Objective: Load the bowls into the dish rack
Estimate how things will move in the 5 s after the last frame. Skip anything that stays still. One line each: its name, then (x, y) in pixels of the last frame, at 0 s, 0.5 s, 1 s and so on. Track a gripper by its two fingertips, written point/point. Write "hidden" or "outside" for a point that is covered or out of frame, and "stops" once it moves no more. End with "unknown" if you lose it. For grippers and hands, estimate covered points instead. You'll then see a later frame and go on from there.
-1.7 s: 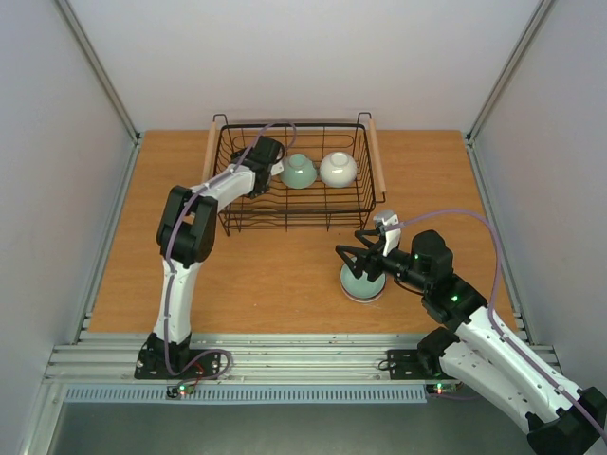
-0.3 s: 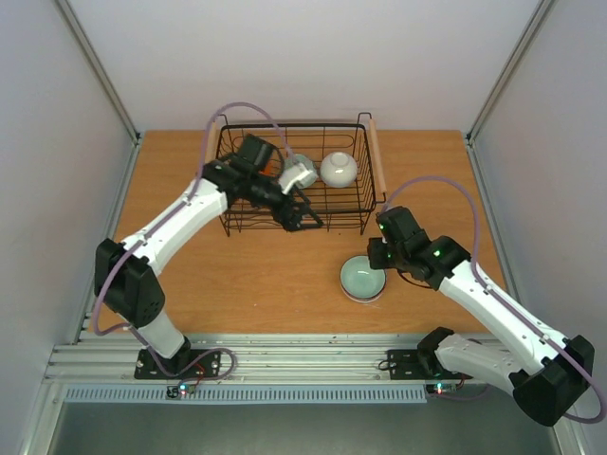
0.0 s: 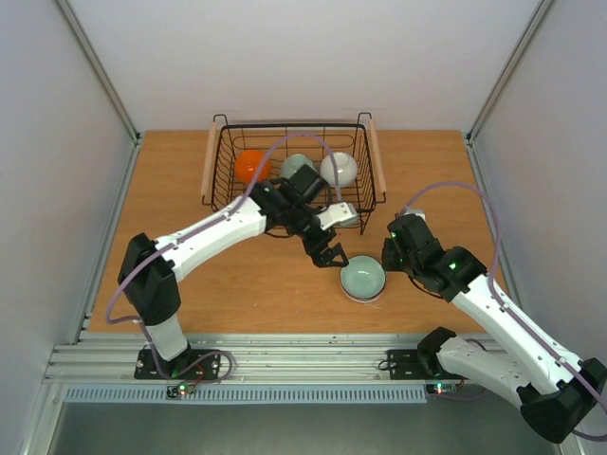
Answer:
pale green bowl: (362, 277) (362, 277) (362, 277) (362, 278) (361, 282) (355, 269) (348, 255) (341, 243) stops
robot's left gripper: (338, 237)/(348, 265) (338, 249)/(349, 275) (345, 252)/(352, 268) (350, 261)/(354, 272) (356, 265)/(356, 265) (354, 259)/(354, 259) (330, 222)/(330, 222) (334, 227)/(334, 227) (331, 225)/(331, 225) (327, 222)/(327, 222) (328, 219)/(328, 219)
robot's right gripper: (384, 243)/(399, 240) (385, 247)/(401, 244) (384, 249)/(401, 245) (383, 248)/(399, 244) (382, 248)/(398, 245) (379, 249)/(398, 244) (365, 250)/(391, 234) (339, 251)/(362, 233) (336, 250)/(357, 233) (335, 249)/(350, 236) (344, 245)/(345, 244)

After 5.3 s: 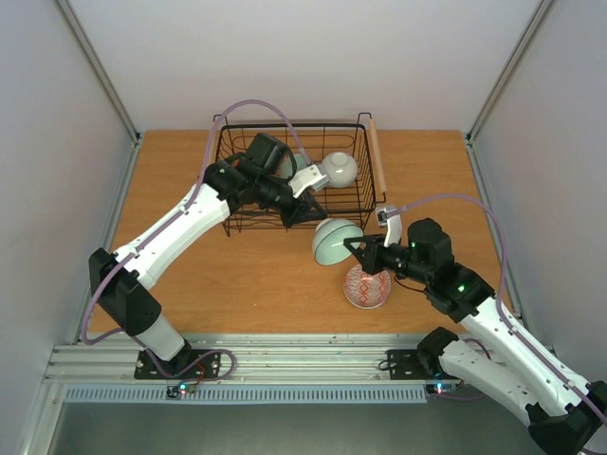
pale green bowl: (338, 242) (340, 240) (344, 242) (347, 243) (351, 245) (350, 242) (349, 240) (348, 237) (347, 242) (341, 245) (337, 236)
robot's left gripper: (327, 217)/(327, 217) (320, 204)/(328, 225) (323, 207)/(328, 231) (329, 210)/(331, 233) (333, 226)/(335, 247) (339, 237)/(342, 260) (338, 236)/(343, 259) (336, 239)/(336, 240) (335, 239)/(337, 241) (333, 237)/(333, 239) (331, 232)/(331, 233)
robot's right gripper: (345, 236)/(346, 235) (351, 230)/(352, 229) (352, 235)/(353, 234) (362, 239)/(363, 238) (362, 237)/(364, 236) (364, 239)/(366, 238) (361, 236)/(363, 235) (363, 236)/(367, 234) (353, 240)/(367, 231) (345, 240)/(373, 217) (330, 246)/(354, 224)

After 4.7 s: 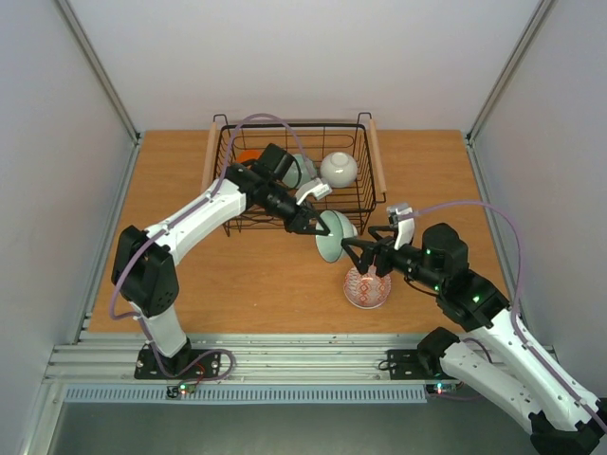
pale green bowl: (337, 236) (337, 235) (337, 235) hidden hidden (340, 187) (343, 199) (343, 203) stops
robot's left gripper: (331, 233)/(331, 233) (331, 232)/(331, 233) (329, 228)/(331, 233) (281, 176)/(301, 198) (270, 174)/(292, 195) (273, 175)/(294, 197) (275, 176)/(295, 198) (275, 176)/(295, 198) (275, 176)/(295, 198) (278, 179)/(297, 201) (280, 182)/(299, 203)
robot's right gripper: (342, 242)/(369, 219) (329, 245)/(349, 226) (334, 242)/(351, 227) (332, 197)/(355, 183) (323, 169)/(345, 154) (328, 192)/(345, 175) (336, 202)/(350, 184) (329, 206)/(349, 181) (314, 180)/(342, 156) (355, 208)/(383, 191) (376, 244)/(393, 235)

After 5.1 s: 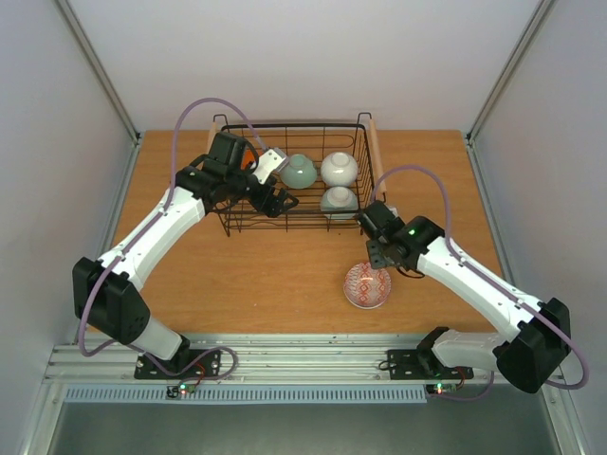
red and blue patterned bowl: (367, 285) (367, 285) (367, 285) (364, 285) (364, 274) (361, 254) (358, 248) (356, 253) (356, 257) (355, 257) (356, 252)
robot's left gripper: (280, 182)/(299, 203) (281, 183)/(299, 204) (281, 183)/(300, 204) (281, 183)/(300, 204) (282, 185)/(301, 206) (303, 200)/(312, 221) (317, 209)/(313, 225) (337, 233)/(327, 245) (347, 251)/(336, 263) (344, 253)/(338, 262) (344, 247)/(342, 260)
robot's right gripper: (377, 249)/(392, 242) (375, 267)/(386, 262) (377, 271)/(386, 267) (381, 275)/(384, 274) (381, 265)/(381, 265) (382, 239)/(382, 239) (385, 234)/(385, 234) (381, 241)/(382, 241) (379, 244)/(380, 244) (379, 243)/(379, 243) (365, 251)/(388, 231)

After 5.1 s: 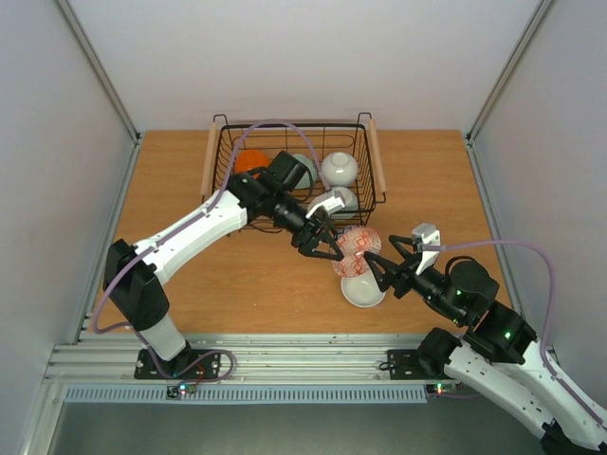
red and blue patterned bowl: (357, 251) (327, 214) (299, 203) (289, 200) (288, 201) (283, 201) (266, 200) (246, 199) (246, 201) (249, 206) (261, 215)
robot's left gripper: (343, 244)/(342, 257) (291, 178)/(308, 196) (280, 181)/(293, 200) (282, 183)/(293, 203) (282, 186)/(291, 206) (280, 183)/(288, 204) (259, 183)/(268, 204) (245, 193)/(255, 213) (249, 196)/(259, 216) (252, 197)/(269, 225) (267, 199)/(287, 225)
robot's right gripper: (364, 251)/(390, 229) (362, 253)/(392, 228) (359, 257)/(389, 231) (357, 259)/(386, 233) (354, 259)/(382, 233) (351, 258)/(379, 233) stops

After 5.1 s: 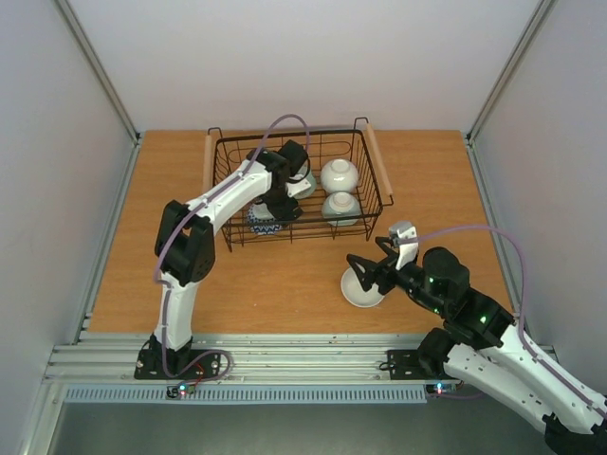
pale green bowl: (340, 209) (342, 212) (338, 223) stops
red and blue patterned bowl: (265, 218) (267, 225) (276, 232) (273, 232) (269, 233) stops
white bowl: (363, 286) (363, 286) (363, 286) (363, 286) (363, 286) (364, 280) (365, 264) (365, 256) (356, 254) (344, 255) (332, 267)
black wire dish rack: (297, 185) (298, 193) (299, 199) stops
orange bowl: hidden (252, 190) (257, 202) (257, 202) (257, 202) (257, 202) hidden hidden hidden hidden hidden
pale green bowl: (298, 182) (298, 189) (302, 201) (302, 201) (302, 201) (302, 201) (302, 201) (302, 201) (302, 201) hidden (302, 201)
robot's left gripper: (272, 200)/(293, 224) (275, 191)/(298, 214) (275, 199)/(297, 222) (287, 185)/(309, 210) (294, 195)/(313, 219) (299, 199)/(317, 224) (307, 211)/(323, 240) (322, 224)/(334, 256) (325, 231)/(339, 259) (333, 244)/(335, 248) (332, 249)/(334, 253)
robot's right gripper: (348, 255)/(376, 230) (350, 250)/(380, 236) (345, 256)/(375, 242) (360, 278)/(386, 271) (371, 293)/(390, 289) (373, 285)/(375, 285) (382, 271)/(383, 270) (386, 249)/(388, 249) (375, 245)/(377, 244) (365, 242)/(366, 242) (356, 245)/(377, 236)

